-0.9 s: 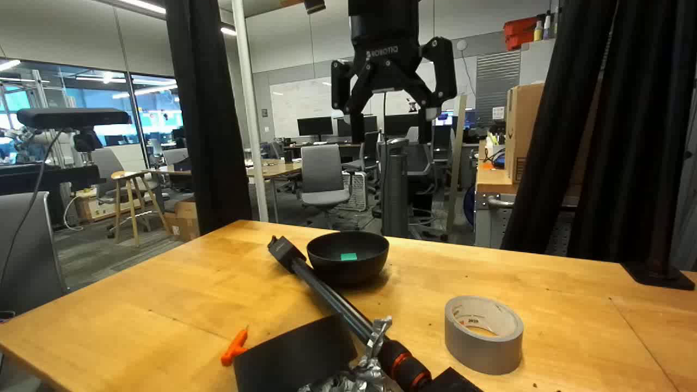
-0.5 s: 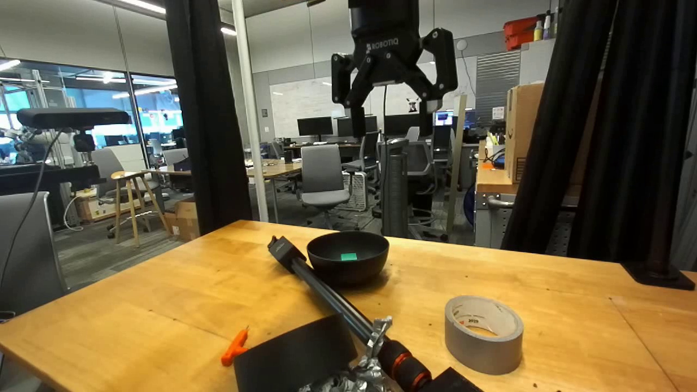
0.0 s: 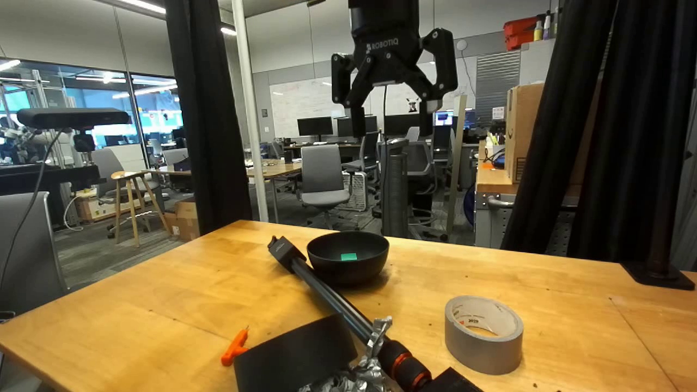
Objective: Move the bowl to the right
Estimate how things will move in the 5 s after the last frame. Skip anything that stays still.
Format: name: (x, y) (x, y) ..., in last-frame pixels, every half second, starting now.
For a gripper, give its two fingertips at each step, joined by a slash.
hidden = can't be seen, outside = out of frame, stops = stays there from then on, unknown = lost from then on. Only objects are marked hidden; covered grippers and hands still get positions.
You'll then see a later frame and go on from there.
black bowl: (347, 258) (347, 258) (347, 258) (347, 258) (347, 258) (347, 258) (347, 258) (347, 255) (347, 227) (357, 179) (399, 162)
gripper: (428, 135)/(365, 137) (397, 146)/(340, 149) (368, 152)/(317, 156) (386, 185)/(338, 188) (391, 226)/(347, 226) (399, 252)/(354, 250) (397, 276)/(361, 274) (388, 270)/(378, 269) (390, 227)/(387, 227) (393, 156)/(390, 157) (458, 143)/(455, 144)

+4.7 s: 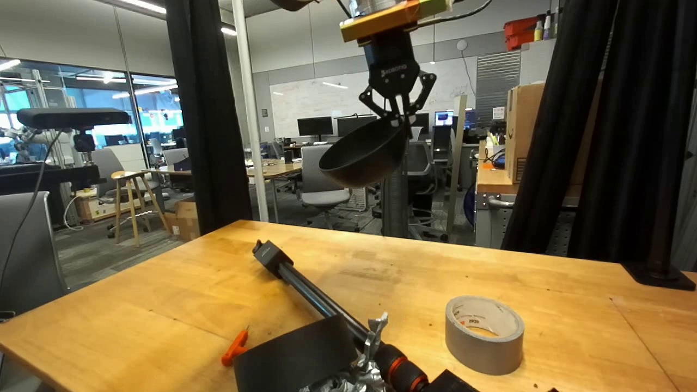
black bowl: (364, 154) (430, 170) (489, 188) (506, 214) (514, 227) (518, 236) (524, 247) (528, 259) (530, 266) stops
gripper: (410, 138)/(407, 139) (506, 159)/(502, 159) (566, 179)/(561, 180) (580, 218)/(574, 217) (585, 236)/(579, 235) (577, 244)/(573, 244) (586, 256)/(581, 255) (584, 272)/(579, 271) (591, 281)/(568, 275) stops

